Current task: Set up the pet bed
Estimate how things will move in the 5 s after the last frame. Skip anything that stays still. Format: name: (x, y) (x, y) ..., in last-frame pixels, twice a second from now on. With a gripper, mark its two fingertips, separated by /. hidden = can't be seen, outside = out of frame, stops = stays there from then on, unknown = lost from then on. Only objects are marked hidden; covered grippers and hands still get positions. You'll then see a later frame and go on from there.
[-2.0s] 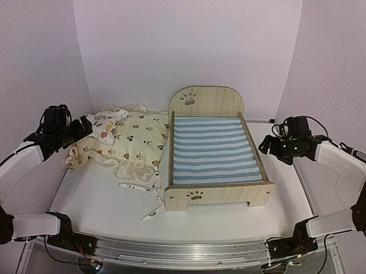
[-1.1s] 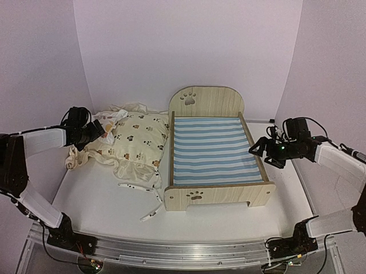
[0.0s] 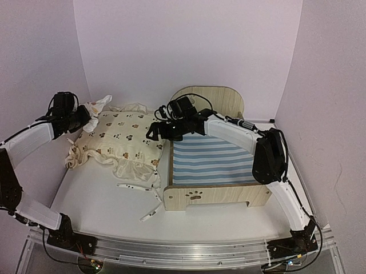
small floral pillow: (89, 115) (85, 147) (83, 166) (82, 178) (82, 178) (84, 179) (84, 182) stops
cream bear-print ruffled mattress: (123, 140) (123, 140) (123, 140) (123, 140) (124, 141) (124, 135) (112, 108) (138, 115) (160, 136) (164, 155) (163, 158)
robot's left gripper: (86, 117)/(86, 117) (76, 153)/(77, 152) (61, 155)/(75, 137) (100, 139)/(119, 132) (115, 144)/(130, 141) (121, 128)/(121, 128) (114, 88)/(114, 88) (129, 84)/(129, 84) (140, 112)/(140, 112) (136, 141)/(136, 141) (120, 139)/(134, 138)
robot's right gripper: (148, 138)/(165, 138) (146, 146)/(165, 142) (165, 138)/(187, 133) (193, 153)/(216, 145) (203, 159)/(225, 150) (203, 158)/(225, 150) (201, 137)/(225, 130) (214, 116)/(240, 110) (223, 104)/(239, 115) (193, 127)/(205, 142) (182, 138)/(183, 139)

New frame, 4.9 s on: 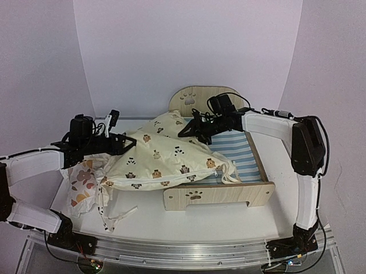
cream bear-print ruffled mattress: (162, 156) (163, 163) (166, 163) (169, 161) (180, 136) (196, 124) (218, 132) (217, 147) stops
robot's left gripper: (128, 140)/(135, 141) (99, 149)/(116, 141) (113, 175)/(128, 165) (131, 166)/(131, 166) (132, 102)/(132, 102) (166, 84)/(166, 84) (181, 100)/(181, 100) (180, 121)/(180, 121) (172, 121)/(183, 119) (154, 105)/(169, 110) (159, 104)/(166, 110)
robot's right gripper: (180, 136)/(185, 142) (186, 140)/(186, 140) (191, 142)/(191, 142) (191, 142)/(192, 142) (201, 125)/(201, 125) (243, 103)/(243, 103) (249, 116)/(249, 117) (246, 133)/(246, 133) (243, 138)/(252, 140) (250, 121)/(267, 127) (234, 169)/(248, 172)

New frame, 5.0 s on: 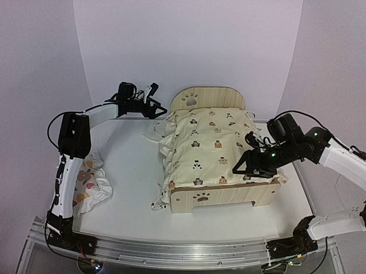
cream bear-print ruffled mattress: (216, 149) (216, 149) (217, 147) (215, 146) (212, 145) (212, 144) (211, 143) (204, 144) (195, 145) (191, 154) (193, 160)
wooden pet bed with blue striped base: (218, 151) (218, 151) (218, 150) (216, 148) (211, 146) (211, 145) (211, 144) (202, 145) (191, 147) (187, 155) (188, 160)
robot's left gripper: (160, 105)/(166, 111) (166, 101)/(171, 107) (170, 107)/(175, 114) (169, 110)/(170, 111) (154, 117)/(160, 122) (156, 110)/(164, 118) (160, 104)/(165, 109) (148, 114)/(150, 114) (130, 129)/(132, 129) (122, 147)/(124, 148) (122, 153)/(129, 155)
robot's right gripper: (234, 171)/(247, 174) (232, 199)/(242, 199) (229, 201)/(239, 201) (241, 192)/(253, 192) (256, 177)/(268, 179) (252, 175)/(264, 178) (249, 177)/(261, 179) (248, 178)/(260, 181) (249, 168)/(262, 171) (238, 142)/(253, 142) (164, 151)/(177, 142)

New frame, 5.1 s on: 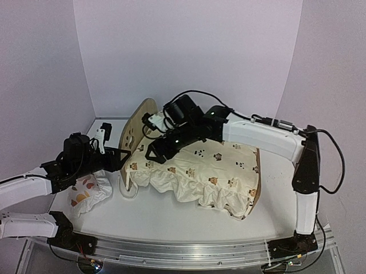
cream bear-print ruffled mattress: (193, 160) (193, 160) (193, 160) (194, 160) (202, 157) (205, 152) (209, 147) (210, 147) (211, 149) (213, 148) (214, 148)
robot's left gripper: (120, 151)/(130, 153) (105, 146)/(119, 146) (101, 148)/(114, 148) (104, 153)/(116, 153) (112, 153)/(121, 154) (121, 148)/(130, 151) (131, 143)/(138, 147) (134, 144)/(141, 149) (138, 143)/(145, 148) (149, 144)/(155, 151) (154, 146)/(160, 154)
robot's right gripper: (148, 157)/(160, 146) (131, 167)/(142, 154) (135, 163)/(138, 161) (139, 159)/(139, 159) (146, 140)/(146, 140) (149, 120)/(149, 120) (165, 83)/(165, 83) (163, 91)/(163, 91) (166, 95)/(166, 95) (167, 96)/(167, 96) (169, 96)/(170, 95)

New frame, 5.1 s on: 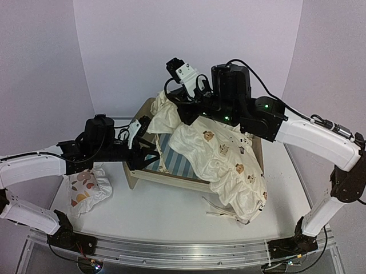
cream bear-print ruffled mattress: (214, 148) (214, 148) (213, 151) (211, 155) (207, 159) (205, 162) (204, 162) (202, 163) (199, 164) stops
robot's left gripper: (155, 148)/(161, 156) (160, 147)/(163, 151) (156, 130)/(156, 130) (143, 132)/(144, 132) (136, 137)/(138, 138) (131, 139)/(137, 142) (129, 143)/(136, 145) (126, 150)/(134, 152) (115, 154)/(128, 157) (119, 148)/(130, 150) (126, 142)/(133, 144)
robot's right gripper: (170, 95)/(170, 95) (171, 94)/(172, 94) (173, 99)/(173, 99) (171, 108)/(171, 108) (168, 122)/(168, 122) (163, 133)/(163, 133) (169, 129)/(169, 129) (163, 136)/(163, 136) (154, 140)/(154, 140) (153, 142)/(155, 140) (145, 150)/(157, 140)

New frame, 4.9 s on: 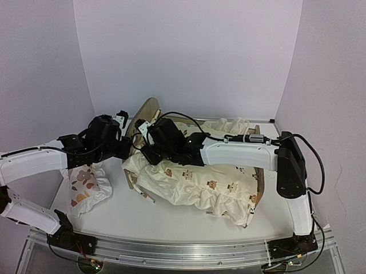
cream bear-print ruffled mattress: (197, 166) (196, 165) (196, 160) (196, 157) (197, 155) (198, 154) (198, 152) stops
wooden pet bed with blue striped base: (192, 159) (192, 159) (194, 156) (195, 155) (196, 153) (197, 152) (197, 151) stops
robot's left gripper: (124, 142)/(131, 144) (129, 142)/(132, 142) (133, 137)/(135, 137) (134, 132)/(137, 132) (135, 128)/(137, 129) (135, 126)/(138, 127) (136, 124)/(139, 124) stops
robot's right gripper: (145, 150)/(157, 140) (153, 153)/(165, 142) (159, 216)/(164, 204) (158, 213)/(164, 203) (158, 193)/(168, 183) (157, 187)/(167, 179) (150, 189)/(159, 181) (146, 183)/(156, 175) (147, 176)/(153, 171) (150, 176)/(150, 176) (140, 197)/(140, 197)

